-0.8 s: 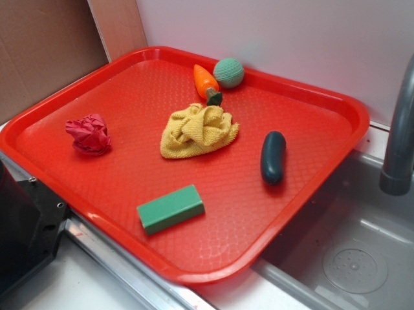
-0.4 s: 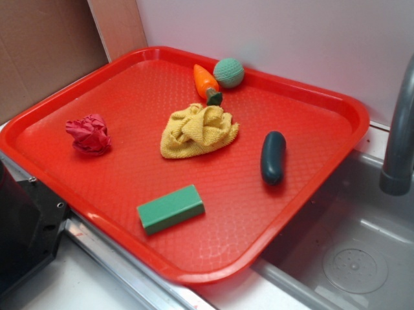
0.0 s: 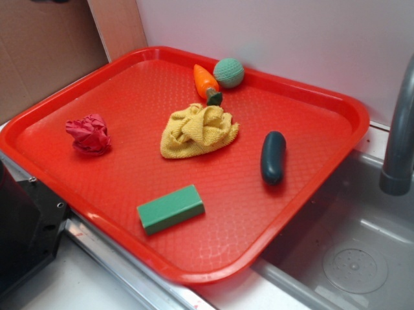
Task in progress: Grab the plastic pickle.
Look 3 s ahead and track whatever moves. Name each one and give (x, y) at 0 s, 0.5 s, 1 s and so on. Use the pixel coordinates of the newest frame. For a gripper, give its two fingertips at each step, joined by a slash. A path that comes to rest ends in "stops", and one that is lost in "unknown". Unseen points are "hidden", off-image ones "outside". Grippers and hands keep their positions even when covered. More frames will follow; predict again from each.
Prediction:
dark green plastic pickle: (273, 158) (273, 158) (273, 158) (273, 158) (273, 158) (252, 144) (210, 103)
robot's right gripper: outside (100, 38)/(162, 29) (179, 88)/(242, 82) (224, 134)/(285, 133) (244, 162)/(302, 164) (261, 169)/(297, 169) (206, 111)/(239, 117)

